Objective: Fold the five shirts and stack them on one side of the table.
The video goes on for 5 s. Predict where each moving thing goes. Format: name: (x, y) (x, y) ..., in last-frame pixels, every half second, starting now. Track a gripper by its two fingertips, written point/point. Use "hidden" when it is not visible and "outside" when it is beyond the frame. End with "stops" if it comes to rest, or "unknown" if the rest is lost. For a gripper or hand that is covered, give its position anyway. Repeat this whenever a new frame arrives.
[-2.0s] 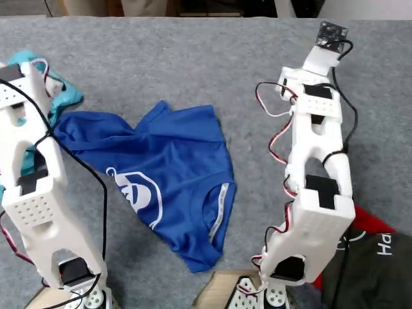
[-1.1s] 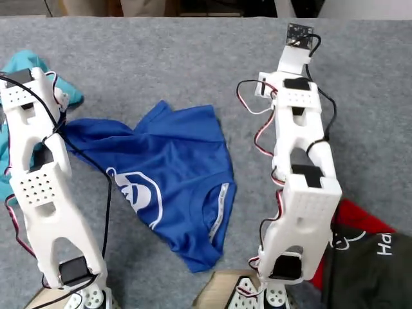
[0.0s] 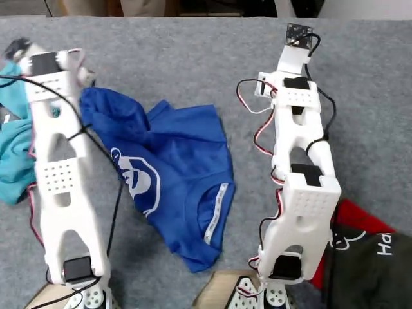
blue t-shirt with white print: (167, 169) (167, 169) (167, 169) (168, 170) (183, 179) (193, 185) (193, 185) (192, 184) (191, 184) (191, 184) (194, 182)
left gripper: (93, 84)/(77, 103) (74, 118)/(54, 132) (100, 161)/(82, 170) (135, 181)/(111, 190) (142, 183)/(115, 192) (142, 178)/(116, 186) (139, 167)/(114, 180) (132, 157)/(111, 175) (130, 153)/(109, 174) stops
right gripper: (277, 105)/(287, 107) (240, 113)/(259, 114) (217, 149)/(238, 147) (217, 178)/(232, 175) (242, 206)/(254, 204) (267, 215)/(282, 212) (261, 189)/(279, 187) (241, 155)/(258, 154) (234, 142)/(248, 141) (235, 142)/(245, 141) (248, 136)/(255, 136)

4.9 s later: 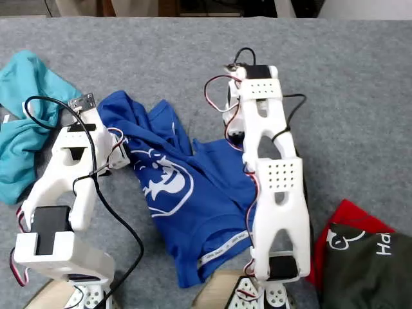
blue t-shirt with white print: (192, 184) (201, 171) (235, 156) (233, 159) (225, 164) (219, 165) (219, 164) (219, 164) (219, 166) stops
left gripper: (130, 153)/(109, 174) (127, 160)/(104, 174) (147, 133)/(140, 138) (155, 144)/(148, 148) (158, 159)/(146, 163) (169, 145)/(139, 154) (174, 112)/(143, 125) (173, 94)/(149, 108) (173, 99)/(148, 111) (173, 103)/(147, 114) (173, 109)/(151, 117)
right gripper: (238, 141)/(245, 140) (290, 117)/(297, 118) (352, 111)/(358, 115) (350, 110)/(363, 117) (350, 110)/(364, 118) (347, 110)/(362, 118) stops

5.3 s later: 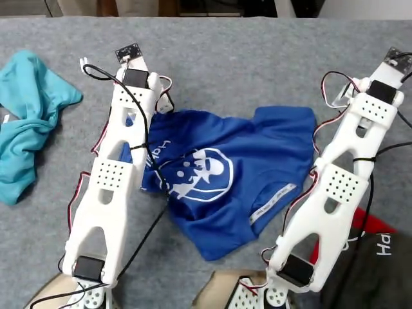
blue t-shirt with white print: (219, 168) (219, 168) (219, 168) (219, 167) (219, 167) (219, 167) (219, 167) (219, 167) (219, 167) (220, 164) (232, 142)
left gripper: (173, 113)/(153, 118) (154, 114)/(149, 117) (141, 113)/(135, 117) (129, 113)/(124, 117) (129, 112)/(124, 117) (129, 112)/(124, 117) (129, 112)/(124, 117) (129, 112)/(124, 117) (129, 112)/(124, 117) (128, 106)/(123, 111) (137, 70)/(131, 74)
right gripper: (345, 109)/(360, 118) (341, 109)/(357, 117) (314, 108)/(332, 115) (285, 109)/(302, 114) (293, 114)/(305, 117) (293, 110)/(303, 113) (289, 106)/(305, 109) (290, 112)/(301, 115) (290, 112)/(297, 114) (296, 101)/(303, 102) (330, 56)/(339, 58)

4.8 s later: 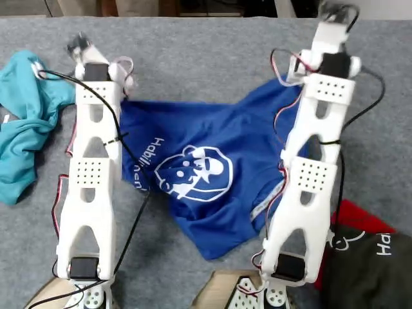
blue t-shirt with white print: (222, 160) (247, 116) (238, 150) (235, 179) (241, 186) (246, 170) (248, 158) (230, 159) (212, 161) (174, 124) (176, 127)
left gripper: (127, 98)/(122, 102) (152, 27)/(145, 31) (67, 56)/(57, 62) (22, 106)/(9, 112) (25, 163)/(13, 169) (11, 184)/(6, 191) (0, 196)/(0, 203) (1, 169)/(0, 177) (1, 143)/(0, 151) (39, 61)/(29, 64) (57, 60)/(49, 63)
right gripper: (305, 84)/(312, 86) (369, 14)/(380, 15) (395, 93)/(400, 102) (411, 154)/(411, 167) (411, 162)/(411, 174) (410, 133)/(411, 144) (407, 100)/(410, 109) (395, 53)/(405, 60) (384, 5)/(400, 10) (272, 3)/(282, 4) (261, 25)/(270, 25)

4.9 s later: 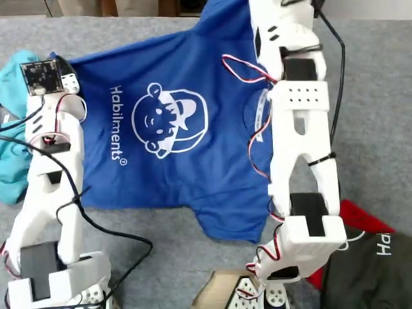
blue t-shirt with white print: (177, 122) (174, 147) (176, 165) (175, 169) (174, 172) stops
left gripper: (56, 56)/(48, 60) (60, 74)/(52, 78) (79, 137)/(71, 142) (83, 157)/(75, 161) (87, 166)/(77, 171) (79, 165)/(70, 170) (67, 158)/(51, 174) (89, 143)/(74, 158) (85, 137)/(71, 152) (82, 133)/(70, 148) (82, 133)/(70, 148)
right gripper: (261, 13)/(270, 13) (263, 72)/(271, 72) (261, 135)/(268, 133) (263, 185)/(271, 183) (269, 211)/(277, 208) (270, 213)/(279, 210) (274, 221)/(290, 212) (248, 203)/(267, 194) (232, 196)/(251, 187) (218, 195)/(237, 186) (214, 203)/(228, 195)

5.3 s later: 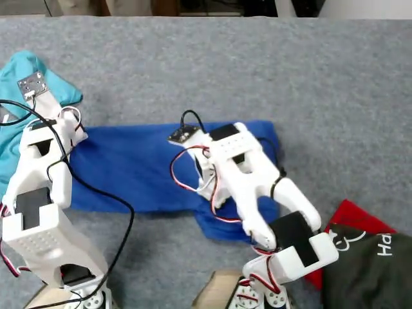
right gripper: (217, 206)/(225, 200) (215, 213)/(223, 207) (212, 220)/(220, 214) (210, 227)/(219, 221) (215, 216)/(231, 207) (243, 145)/(261, 140) (246, 128)/(261, 126) (246, 119)/(263, 119) (248, 159)/(266, 155) (243, 203)/(261, 195) (236, 229)/(254, 218)

